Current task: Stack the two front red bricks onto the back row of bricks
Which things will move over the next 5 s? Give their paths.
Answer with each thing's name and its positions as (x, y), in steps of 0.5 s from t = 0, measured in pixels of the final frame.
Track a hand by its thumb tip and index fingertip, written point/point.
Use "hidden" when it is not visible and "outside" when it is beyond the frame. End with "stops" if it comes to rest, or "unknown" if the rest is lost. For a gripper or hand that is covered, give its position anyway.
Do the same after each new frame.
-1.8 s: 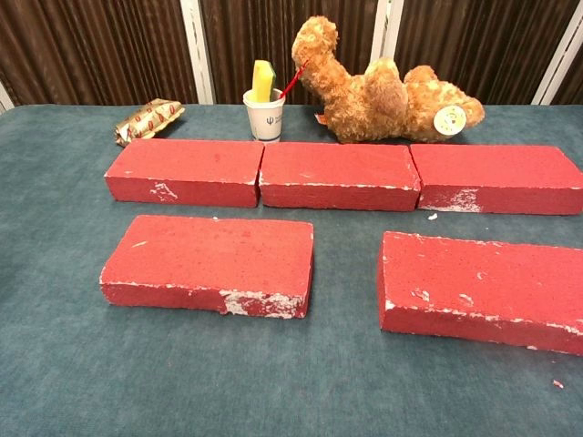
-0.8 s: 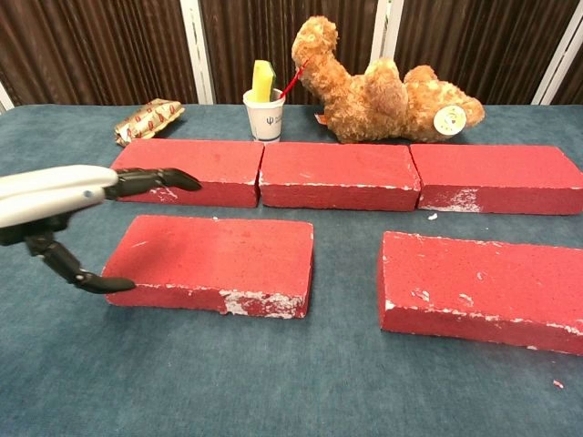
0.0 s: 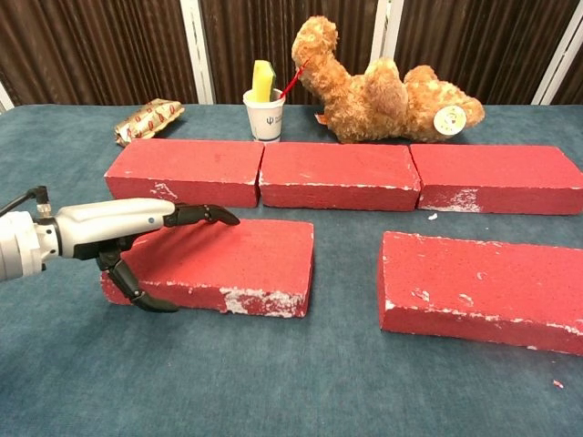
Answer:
red brick with white patch: (211, 264) (208, 263) (207, 263) (206, 259) (214, 207) (233, 142) (250, 130) (259, 141) (263, 147) (260, 142) (261, 149)
left robot hand: (179, 309)/(240, 222) (180, 300)/(238, 217) (179, 297)/(235, 218) (178, 294)/(233, 215) (186, 242)/(238, 160) (209, 172)/(251, 99) (230, 155)/(267, 93) (240, 164)/(277, 104) (244, 170)/(281, 111) (241, 166)/(277, 110) (244, 171)/(281, 115)

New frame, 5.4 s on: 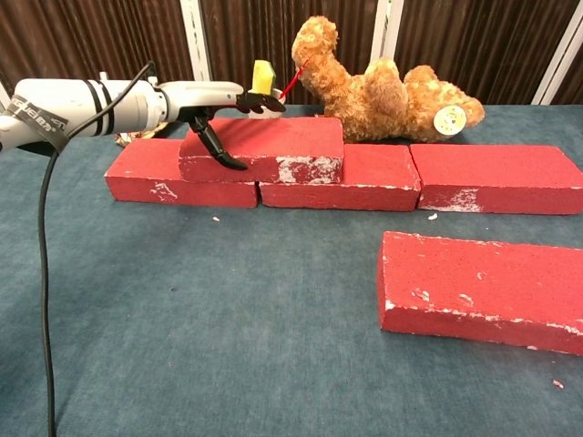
red brick with chipped edges: (497, 292) (497, 292) (497, 292) (496, 290) (494, 258) (478, 152) (461, 108) (453, 133) (440, 143) (431, 146) (425, 149)
left robot hand: (248, 168)/(285, 110) (181, 197)/(235, 122) (43, 266)/(102, 176) (19, 264)/(78, 175) (7, 261)/(49, 171) outside outside outside outside outside outside
right robot hand: outside outside (547, 333)/(483, 208) (501, 340)/(442, 230) (493, 303)/(441, 200) (477, 193)/(429, 102) (463, 144)/(416, 67) (455, 162)/(409, 98) (442, 171)/(397, 108) (432, 173)/(390, 111) (425, 177)/(384, 115)

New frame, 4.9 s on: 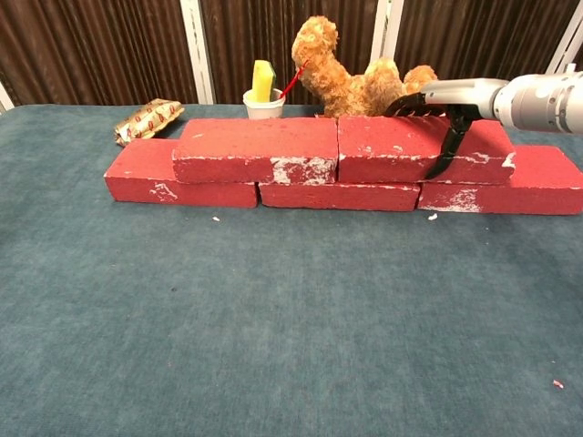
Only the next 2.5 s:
right robot hand: (424, 177)/(383, 115) (425, 178)/(384, 115) (423, 178)/(381, 112) (420, 180)/(378, 113) (420, 179)/(377, 113) (421, 168)/(379, 94)

